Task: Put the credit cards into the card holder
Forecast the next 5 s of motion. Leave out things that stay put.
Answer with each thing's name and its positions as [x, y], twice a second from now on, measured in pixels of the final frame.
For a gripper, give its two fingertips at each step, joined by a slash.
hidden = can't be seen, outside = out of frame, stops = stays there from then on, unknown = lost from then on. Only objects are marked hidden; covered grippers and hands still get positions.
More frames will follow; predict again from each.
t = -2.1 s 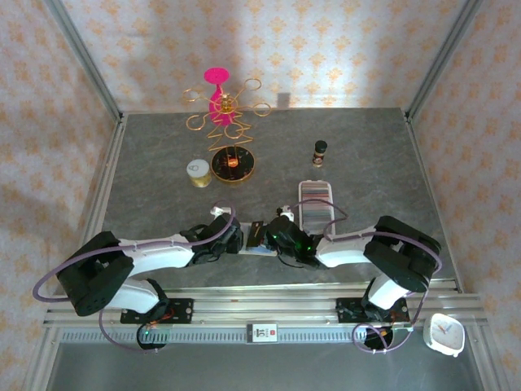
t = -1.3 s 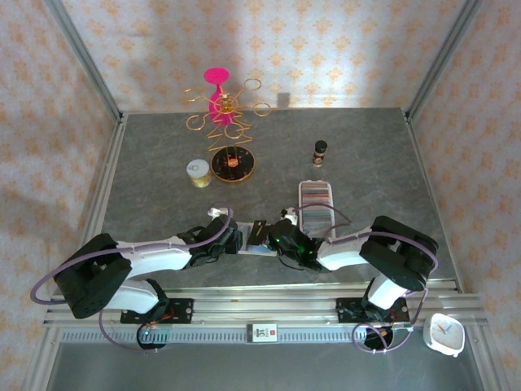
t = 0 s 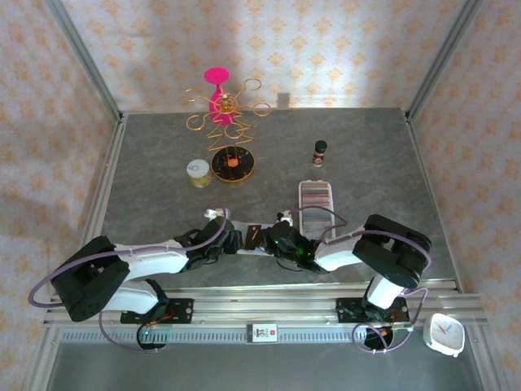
black credit card: [253, 237] [251, 237] [249, 236] [246, 238] [245, 238] [243, 238] stops
robot's right gripper: [256, 236]/[256, 236] [251, 235]/[251, 235] [246, 233]/[255, 236] [254, 233]/[264, 236] [259, 236]/[262, 236] [250, 234]/[253, 235] [252, 233]/[258, 234] [263, 240]/[273, 242] [262, 238]/[273, 240] [258, 239]/[268, 241] [249, 237]/[259, 239]

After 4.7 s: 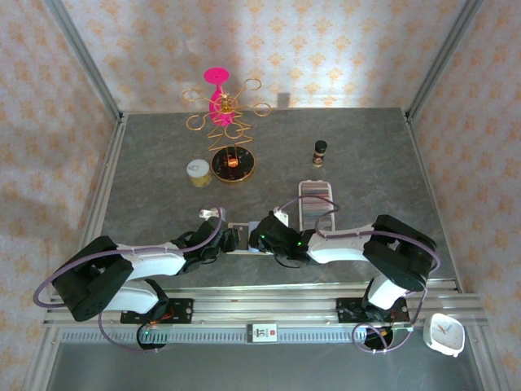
robot's left gripper: [229, 236]/[236, 235] [229, 236]/[236, 235] [229, 236]/[236, 235] [227, 236]/[236, 234] [204, 236]/[216, 232] [208, 228]/[221, 224] [220, 233]/[233, 230] stops
robot's right gripper: [253, 238]/[264, 240] [247, 236]/[257, 239] [240, 233]/[249, 237] [236, 231]/[244, 234] [229, 230]/[238, 233] [254, 192]/[267, 188] [309, 231]/[317, 207] [318, 242]/[320, 212] [318, 242]/[317, 213] [314, 233]/[314, 205] [314, 229]/[315, 204]

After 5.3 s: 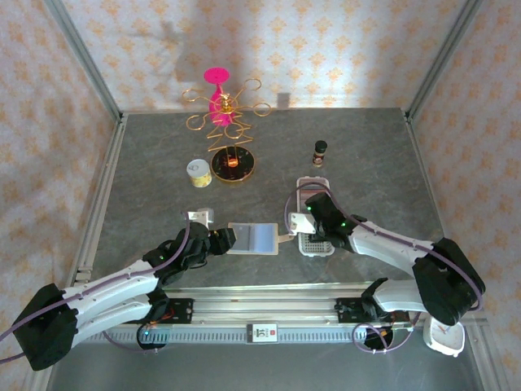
silver credit card: hidden hidden hidden hidden hidden hidden [288, 204] [274, 222] [266, 227] [261, 231] [257, 231]
robot's right gripper: [314, 229]/[315, 207] [314, 224]/[315, 212] [315, 223]/[315, 215] [315, 219]/[315, 216] [316, 221]/[316, 221] [311, 225]/[311, 225] [296, 203]/[296, 203] [280, 220]/[280, 220] [271, 225]/[271, 225] [267, 231]/[267, 231] [262, 228]/[262, 229]

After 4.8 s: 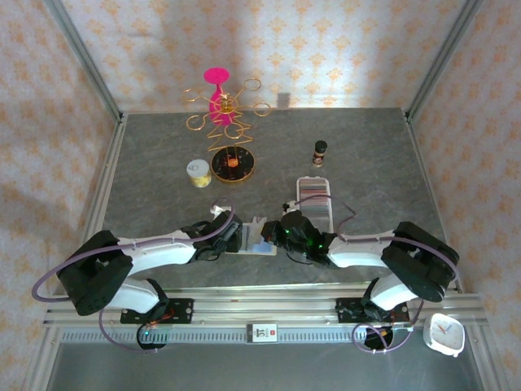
silver credit card: [257, 231] [256, 232] [255, 232] [255, 231] [254, 233] [252, 237] [249, 237] [245, 237] [242, 236] [238, 236] [236, 237]
robot's right gripper: [263, 228]/[263, 228] [262, 230]/[262, 230] [260, 230]/[260, 230] [260, 229]/[260, 229] [261, 231]/[261, 232] [259, 236]/[259, 236] [256, 237]/[256, 237] [252, 236]/[252, 236] [247, 234]/[247, 235] [243, 234]/[244, 234] [241, 235]/[241, 235]

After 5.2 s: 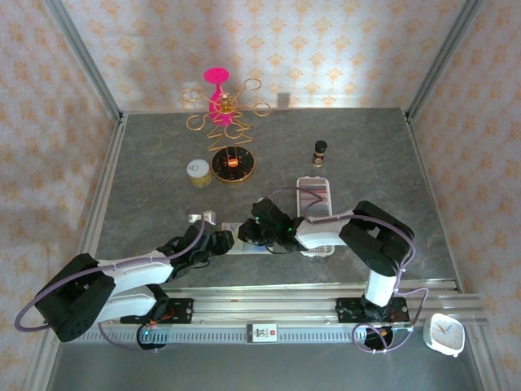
robot's right gripper: [239, 234]/[243, 235] [253, 234]/[262, 236] [256, 238]/[265, 240] [248, 236]/[257, 238] [244, 234]/[252, 237] [239, 231]/[246, 234] [230, 226]/[236, 229] [239, 189]/[247, 192] [284, 204]/[305, 178] [317, 228]/[320, 199] [321, 239]/[319, 210]

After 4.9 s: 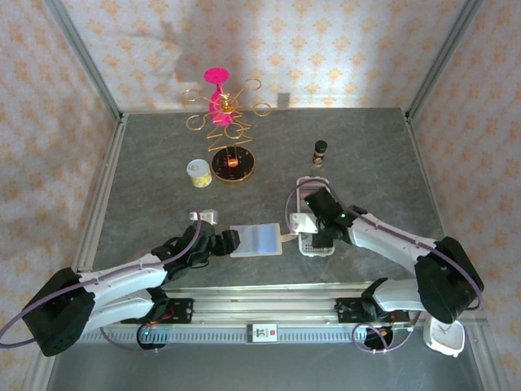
robot's right gripper: [318, 236]/[317, 207] [319, 233]/[316, 205] [317, 230]/[315, 204] [313, 228]/[312, 205] [314, 225]/[313, 210] [314, 221]/[314, 213] [314, 221]/[314, 208] [314, 223]/[314, 203] [313, 220]/[313, 207] [314, 217]/[314, 209] [315, 211]/[315, 211]

